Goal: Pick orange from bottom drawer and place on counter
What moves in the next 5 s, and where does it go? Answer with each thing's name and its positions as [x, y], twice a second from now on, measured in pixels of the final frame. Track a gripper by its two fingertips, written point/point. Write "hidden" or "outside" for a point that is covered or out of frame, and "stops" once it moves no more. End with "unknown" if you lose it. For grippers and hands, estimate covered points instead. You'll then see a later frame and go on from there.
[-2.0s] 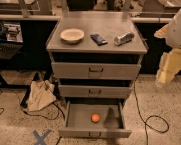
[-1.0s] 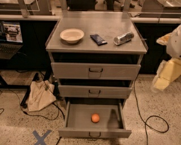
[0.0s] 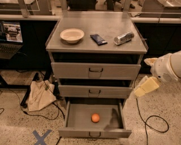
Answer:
robot gripper: [132, 97]/[145, 61] [130, 97]/[144, 62] [123, 98]/[139, 66] [112, 101]/[132, 72] [102, 103]/[125, 78] [99, 105]/[123, 82] [94, 106]/[118, 87] [91, 108]/[114, 90] [92, 108]/[113, 90] [93, 110]/[113, 92] [94, 111]/[113, 94]

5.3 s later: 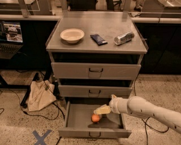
robot gripper: [95, 112]/[113, 95] [93, 113]/[109, 98] [92, 115]/[106, 101] [92, 115]/[106, 101] [91, 116]/[106, 104] [91, 116]/[106, 106] [90, 116]/[106, 107] [90, 117]/[106, 108] [90, 120]/[106, 111] [90, 120]/[105, 112] [89, 121]/[104, 114]

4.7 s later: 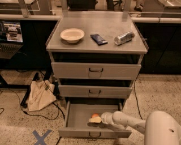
orange: [95, 118] [95, 118] [95, 118] [96, 118] [96, 118] [96, 118] [95, 118] [92, 118] [92, 118] [91, 118] [90, 118]
robot gripper: [89, 121]/[105, 113] [88, 121]/[104, 114] [86, 121]/[101, 114] [84, 121]/[100, 114] [84, 121]/[100, 114] [85, 121]/[99, 114] [85, 121]/[97, 114] [88, 119]/[94, 115] stops

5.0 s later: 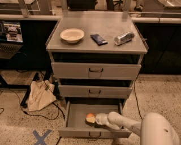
orange: [90, 118] [91, 116] [90, 113] [90, 110] [90, 105] [91, 94] [91, 85] [92, 82] [94, 71] [97, 48] [102, 34]
robot gripper: [86, 119]/[94, 114] [87, 118]/[95, 112] [86, 116]/[95, 109] [85, 112]/[94, 105] [85, 108]/[93, 99] [85, 98]/[94, 87] [84, 90]/[94, 78] [85, 87]/[95, 74] [86, 77]/[97, 63] [89, 55]/[103, 39] [93, 40]/[108, 26]

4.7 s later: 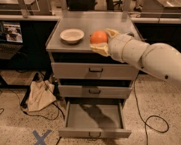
orange: [99, 39] [103, 32] [104, 26] [105, 20] [104, 15] [102, 12] [98, 15] [94, 19] [100, 19] [99, 20] [97, 21]
robot gripper: [90, 46]/[105, 30] [94, 38]/[109, 24] [95, 32]/[110, 18] [96, 26]/[111, 12] [96, 21]/[110, 7] [94, 18]/[107, 5] [90, 21]/[103, 8] [87, 25]/[99, 12] [94, 24]/[105, 12] [92, 25]/[104, 14] [91, 26]/[103, 15]

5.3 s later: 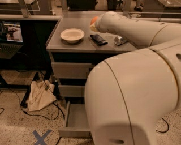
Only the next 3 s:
robot gripper: [90, 27]/[102, 16] [89, 28]/[100, 18] [89, 28]/[100, 18] [88, 27]/[99, 17] [87, 27]/[99, 17] [86, 29]/[101, 17] [83, 35]/[106, 15]

